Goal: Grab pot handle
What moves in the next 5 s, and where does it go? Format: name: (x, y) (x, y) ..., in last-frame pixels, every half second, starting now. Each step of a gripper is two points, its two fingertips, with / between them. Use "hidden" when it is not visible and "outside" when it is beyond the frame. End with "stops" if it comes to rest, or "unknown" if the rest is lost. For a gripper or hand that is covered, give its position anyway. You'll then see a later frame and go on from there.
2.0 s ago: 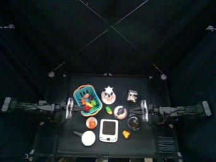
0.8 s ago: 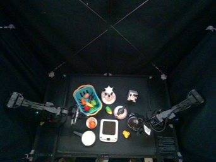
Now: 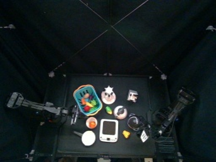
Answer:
robot's right gripper: (136, 135)/(136, 135) (137, 138)/(138, 138) (134, 137)/(138, 135) (134, 135)/(139, 134) (135, 135)/(140, 133) (135, 135)/(140, 133) (135, 135)/(140, 133) (129, 133)/(134, 131) (127, 131)/(132, 128) (133, 132)/(138, 131) (136, 132)/(141, 131)

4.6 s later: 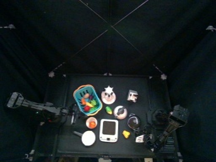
pot with black lid: (134, 122) (134, 122) (134, 121) (132, 121) (130, 121) (130, 121) (130, 120) (130, 120) (130, 118) stops
robot's right gripper: (134, 132)/(139, 131) (136, 131)/(141, 130) (135, 130)/(140, 129) (134, 128)/(139, 127) (135, 128)/(138, 127) (133, 130)/(138, 128) (132, 130)/(138, 129) (131, 128)/(136, 126) (131, 127)/(136, 126) (132, 126)/(136, 125) (133, 129)/(136, 127)

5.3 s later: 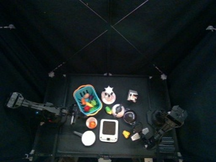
pot with black lid: (130, 117) (130, 117) (130, 117) (130, 116) (132, 115) (135, 116) (135, 117) (131, 117) (128, 117) stops
robot's right gripper: (132, 128)/(136, 125) (131, 129)/(137, 125) (131, 128)/(136, 124) (130, 127)/(136, 122) (131, 126)/(135, 123) (132, 125)/(134, 123) (132, 124)/(133, 124) (129, 126)/(130, 125) (125, 126)/(126, 125) stops

